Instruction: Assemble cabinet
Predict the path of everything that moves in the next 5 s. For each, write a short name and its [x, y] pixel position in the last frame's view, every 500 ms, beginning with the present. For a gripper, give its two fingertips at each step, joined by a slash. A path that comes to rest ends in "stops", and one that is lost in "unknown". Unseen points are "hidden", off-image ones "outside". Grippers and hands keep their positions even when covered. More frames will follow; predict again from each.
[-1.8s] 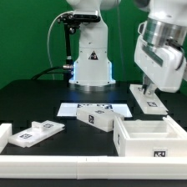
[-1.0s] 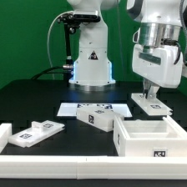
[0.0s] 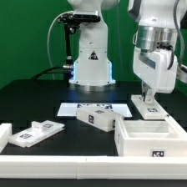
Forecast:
white cabinet door with handle: [150, 107] [148, 108] [150, 110] [152, 112] [157, 117] [160, 121] [164, 126] [165, 128] stops
gripper: [148, 100]/[149, 101] [146, 101]/[147, 101] [149, 102]/[150, 103] [149, 103]/[150, 104] [158, 111]/[159, 112] [158, 112]/[158, 113] [165, 121]/[166, 121] [164, 121]/[166, 123] [154, 100]/[167, 106] [150, 104]/[167, 110] [109, 106]/[123, 105]

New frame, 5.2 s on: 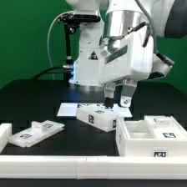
gripper: [110, 106]/[124, 106] [92, 104]/[107, 100] [56, 106]/[76, 104] [50, 107]/[81, 107] [33, 115]/[69, 118] [35, 121]/[75, 124] [38, 125]/[78, 122] [34, 127]/[73, 121] [30, 129]/[62, 120] [26, 131]/[54, 122] [21, 134]/[48, 125]

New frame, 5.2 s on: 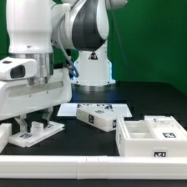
white cabinet door with handle: [37, 134] [47, 132] [60, 123] [68, 117] [81, 109] [100, 107] [119, 104] [120, 104] [124, 107] [127, 110] [130, 114]
gripper: [25, 133]/[45, 126] [37, 130]/[39, 130] [63, 110]/[65, 110] [68, 111]/[71, 111] [86, 103]/[89, 103] [92, 101]/[94, 101] [119, 98]/[119, 99] [120, 98]/[120, 99] [123, 100]/[124, 101] [124, 104]/[125, 105] [128, 107]/[129, 108]

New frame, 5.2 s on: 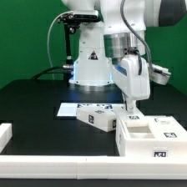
white cabinet door with handle: [131, 115] [134, 118] [134, 120] [139, 127] stops
gripper: [131, 110]/[131, 111] [135, 113]/[136, 114] [135, 116]/[136, 116] [141, 123]/[142, 124] [140, 122]/[143, 125] [139, 108]/[149, 116] [138, 106]/[159, 113] [140, 106]/[170, 111] [131, 103]/[170, 102] [128, 106]/[167, 104] [127, 117]/[164, 116]

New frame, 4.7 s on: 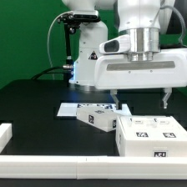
white cabinet door with handle: [165, 128] [165, 128] [165, 128] [165, 128] [164, 128] [164, 116] [166, 113] [167, 114] [169, 116] [170, 117] [170, 117]
white cabinet door with handle: [138, 128] [138, 128] [138, 128] [138, 128] [137, 127] [137, 116] [139, 113] [140, 113] [142, 115] stops
white cabinet body: [153, 138] [153, 138] [153, 138] [153, 138] [152, 138] [151, 126] [152, 121] [153, 120] [153, 121] stops
gripper: [123, 109]/[159, 108] [128, 122]/[165, 121] [127, 127]/[163, 127] [130, 130]/[158, 130] [138, 130]/[148, 130] [143, 99]/[153, 99] [140, 96]/[150, 96] [142, 87]/[152, 88] [139, 86]/[149, 86] [140, 87]/[151, 87] [139, 84]/[150, 84]

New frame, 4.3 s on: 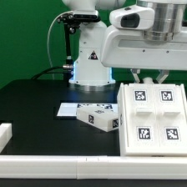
white cabinet door with handle: [170, 117] [170, 117] [170, 117] [166, 116] [163, 118] [164, 120] [167, 124] [170, 129] [171, 130] stops
white cabinet door with handle: [142, 116] [142, 117] [142, 117] [139, 116] [135, 117] [135, 119] [138, 122] [140, 126] [141, 128] stops
white cabinet body: [154, 121] [154, 121] [154, 121] [151, 119] [147, 119] [148, 120] [151, 123] [154, 126] [154, 127] stops
gripper: [142, 88]/[153, 88] [139, 82]/[149, 82] [143, 87]/[153, 87] [140, 80]/[151, 80] [139, 81]/[150, 82] [143, 81]/[154, 82] [152, 84]/[164, 85] [152, 87]/[164, 87] [143, 86]/[171, 87] [123, 69]/[162, 68] [118, 70]/[157, 69]

